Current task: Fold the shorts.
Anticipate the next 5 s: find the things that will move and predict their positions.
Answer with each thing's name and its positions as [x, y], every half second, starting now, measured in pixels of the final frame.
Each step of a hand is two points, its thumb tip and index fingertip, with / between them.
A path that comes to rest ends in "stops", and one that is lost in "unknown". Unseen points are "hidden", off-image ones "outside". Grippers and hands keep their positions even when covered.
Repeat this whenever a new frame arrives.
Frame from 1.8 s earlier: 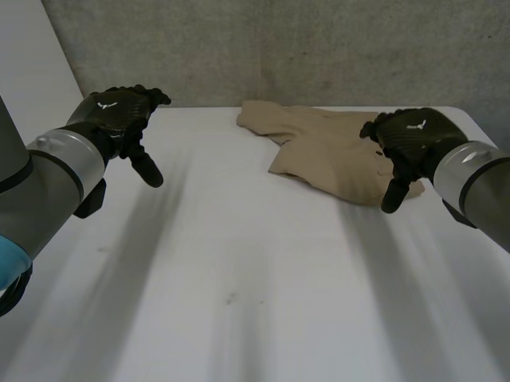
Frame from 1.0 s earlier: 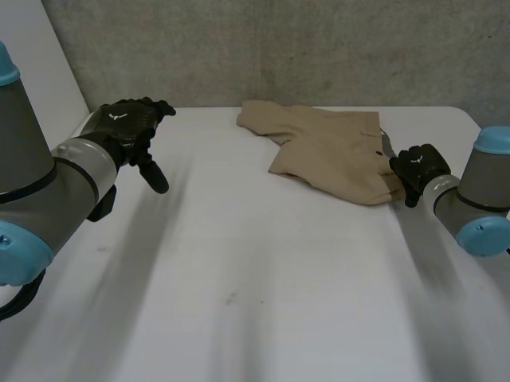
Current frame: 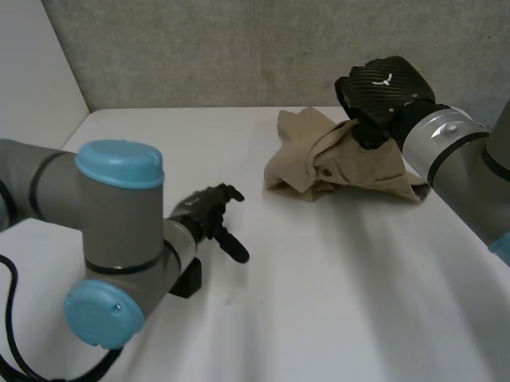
khaki shorts: [338, 158] [334, 197] [330, 227] [325, 227] [323, 227] [321, 228] [318, 229] [316, 231] [314, 232] stops
left robot hand: [244, 258]/[241, 198] [264, 247]/[258, 193] [277, 235]/[268, 191] [260, 223]/[256, 199] [254, 222]/[251, 197] [247, 221]/[246, 196] [242, 220]/[242, 192] [236, 217]/[238, 188] [231, 216]/[234, 187] [229, 217]/[232, 188] [225, 218]/[228, 189]
right robot hand: [360, 137]/[350, 116] [340, 123]/[331, 104] [329, 140]/[319, 116] [342, 255]/[328, 206] [325, 283]/[313, 228] [308, 311]/[298, 250] [315, 303]/[306, 237] [329, 285]/[321, 215] [294, 301]/[288, 221] [252, 314]/[253, 231] [282, 274]/[286, 226]

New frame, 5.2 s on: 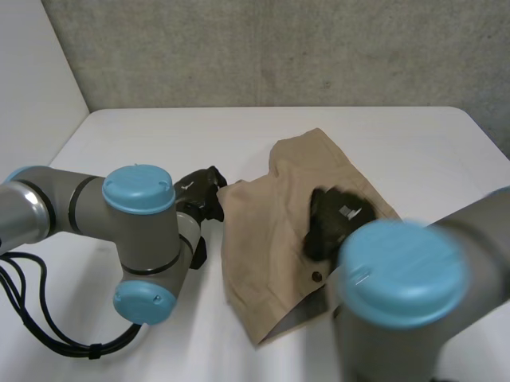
khaki shorts: [311, 232] [312, 233] [312, 234] [311, 234] [312, 222] [316, 211] [299, 231] [304, 89] [287, 166] [276, 202] [275, 206]
left robot hand: [222, 218]/[226, 189] [232, 220]/[236, 191] [234, 220]/[239, 191] [230, 218]/[236, 190] [228, 215]/[231, 187] [217, 220]/[224, 187] [216, 235]/[231, 204] [196, 60]/[206, 42] [206, 192]/[227, 154] [218, 249]/[237, 206] [202, 258]/[217, 209]
right robot hand: [308, 248]/[312, 223] [286, 319]/[286, 252] [264, 352]/[265, 270] [260, 345]/[261, 275] [310, 285]/[309, 242] [389, 177]/[382, 151] [379, 199]/[368, 171] [416, 45]/[407, 36] [383, 181]/[371, 147] [373, 262]/[361, 220] [376, 261]/[366, 226]

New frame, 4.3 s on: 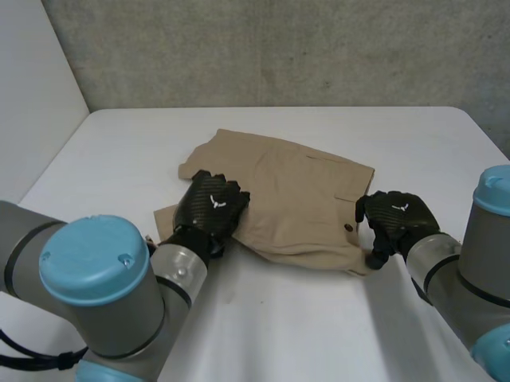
khaki shorts: [277, 200] [275, 204] [274, 209] [273, 213] [271, 215] [268, 216] [269, 226] [281, 241] [289, 210] [291, 215] [314, 221]
left robot hand: [224, 246]/[245, 205] [208, 255]/[225, 208] [192, 263]/[205, 211] [176, 272]/[185, 213] [187, 290]/[193, 255] [157, 263]/[162, 236] [136, 219]/[146, 186] [186, 206]/[200, 176] [210, 179]/[223, 150] [202, 227]/[220, 170] [195, 246]/[214, 177]
right robot hand: [371, 262]/[359, 218] [375, 261]/[364, 224] [378, 260]/[370, 229] [381, 259]/[375, 235] [380, 261]/[374, 237] [398, 247]/[389, 222] [416, 226]/[400, 200] [393, 216]/[374, 192] [378, 191]/[369, 166] [386, 242]/[375, 197] [421, 244]/[412, 211]

